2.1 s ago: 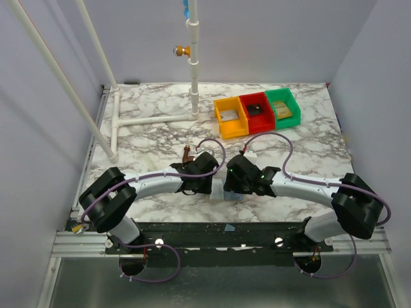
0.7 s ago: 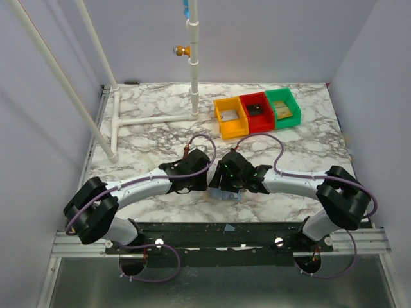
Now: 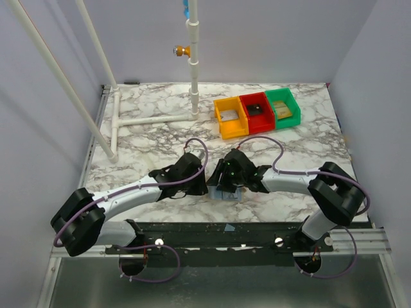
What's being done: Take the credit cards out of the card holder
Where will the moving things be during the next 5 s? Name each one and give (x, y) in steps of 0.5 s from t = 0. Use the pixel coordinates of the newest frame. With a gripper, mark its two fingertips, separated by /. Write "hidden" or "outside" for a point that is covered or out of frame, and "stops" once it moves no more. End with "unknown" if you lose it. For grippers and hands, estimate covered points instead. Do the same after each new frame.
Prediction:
robot's left gripper: (204, 191)/(208, 191) (215, 191)/(219, 191) (217, 193)/(220, 193) (216, 193)/(219, 192) (211, 189)/(215, 189) (213, 176)/(216, 176) (219, 182)/(222, 182) (220, 187)/(224, 187) stops
robot's right gripper: (207, 183)/(217, 187) (208, 181)/(216, 186) (209, 180)/(217, 187) (215, 176)/(225, 182) (225, 180)/(234, 184) (226, 179)/(235, 183) (229, 179)/(238, 182) (231, 182)/(240, 185) (233, 187)/(241, 189) stops

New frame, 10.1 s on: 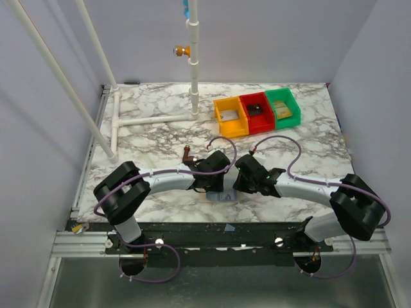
robot's left gripper: (219, 189)/(222, 189) (218, 188)/(222, 188) (216, 187)/(221, 187) (215, 188)/(219, 188) (213, 189)/(217, 189) (213, 189)/(216, 189) stops
robot's right gripper: (235, 186)/(239, 187) (235, 186)/(239, 187) (236, 187)/(239, 188) (236, 187)/(239, 188) (230, 187)/(232, 188) (230, 189)/(232, 189) (227, 188)/(228, 189) stops

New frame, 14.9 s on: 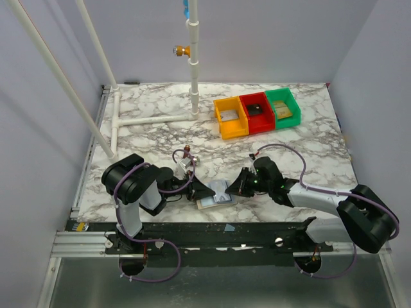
pale blue-grey credit card: (220, 192) (218, 195) (218, 195) (218, 194) (218, 194) (218, 194) (217, 195) (215, 194) (214, 193) (213, 193) (203, 191)
robot's left gripper: (215, 193)/(215, 193) (213, 196)/(213, 196) (214, 195)/(214, 195) (214, 195)/(214, 195) (214, 195)/(214, 195) (214, 195)/(214, 195) (213, 196)/(213, 196) (211, 195)/(211, 195) (209, 194)/(209, 194) (208, 194)/(208, 194) (201, 191)/(201, 191)

